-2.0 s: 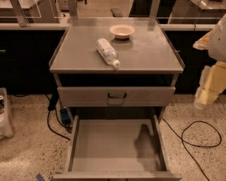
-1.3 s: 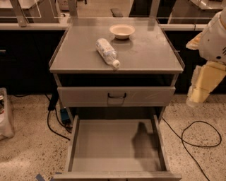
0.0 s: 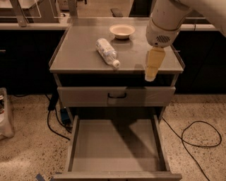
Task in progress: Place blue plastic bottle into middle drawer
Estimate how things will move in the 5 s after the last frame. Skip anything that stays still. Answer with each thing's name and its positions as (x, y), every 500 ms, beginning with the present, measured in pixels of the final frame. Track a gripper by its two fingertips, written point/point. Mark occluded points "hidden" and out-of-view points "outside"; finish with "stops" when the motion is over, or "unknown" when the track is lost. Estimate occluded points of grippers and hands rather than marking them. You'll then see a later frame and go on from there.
robot gripper with yellow fingers: (149, 80)/(148, 37) (135, 75)/(137, 36) (125, 71)/(128, 36) (118, 70)/(121, 37) (111, 68)/(114, 37) (105, 68)/(109, 40) (106, 68)/(109, 40) (107, 63)/(108, 44) (108, 60)/(108, 48) (108, 56)/(108, 50) (108, 54)/(108, 49)

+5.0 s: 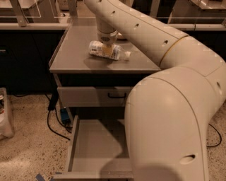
robot gripper with yellow fingers: (108, 54)/(108, 49) (112, 46)/(112, 44) (113, 43)/(113, 41) (112, 43)/(112, 41) (112, 46)/(113, 38) (111, 52)/(113, 34) (109, 58)/(114, 29) (107, 63)/(112, 33) (105, 68)/(111, 39) (103, 70)/(109, 42) (104, 69)/(109, 44)

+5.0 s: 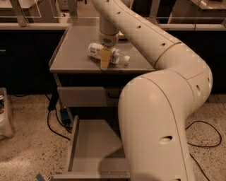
clear plastic bottle with blue label: (107, 54) (108, 55) (108, 54) (109, 51) (111, 45) (116, 40) (125, 43) (128, 55) (130, 59) (132, 77) (130, 95)
robot gripper with yellow fingers: (104, 69)/(109, 44) (105, 63)/(108, 51) (105, 63)/(108, 51) (106, 61)/(108, 49) (107, 55)/(109, 42) (113, 52)/(115, 38) (120, 57)/(124, 41) (124, 68)/(128, 52) (125, 72)/(129, 57) (127, 89)/(131, 74) (126, 107)/(129, 93)

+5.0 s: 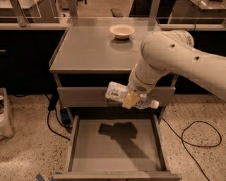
clear plastic bottle with blue label: (130, 95) (129, 103) (129, 116) (125, 125) (123, 132) (123, 132) (124, 136) (125, 144) (124, 146) (121, 146) (121, 147)
robot gripper with yellow fingers: (126, 107)/(129, 93) (125, 114)/(128, 100) (125, 126)/(128, 113) (121, 135)/(124, 122) (119, 142)/(122, 130) (119, 142)/(123, 131) (119, 145)/(124, 134) (120, 152)/(125, 142) (119, 155)/(124, 144) (117, 154)/(122, 144) (117, 154)/(121, 144)

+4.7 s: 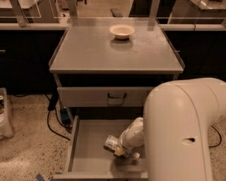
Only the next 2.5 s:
clear plastic bottle with blue label: (121, 147) (121, 146) (121, 146) (121, 145) (120, 148) (119, 151)
robot gripper with yellow fingers: (117, 154)/(121, 145) (117, 154)/(121, 144) (117, 153)/(121, 144) (117, 153)/(122, 143) (116, 157)/(122, 141) (116, 160)/(124, 137)

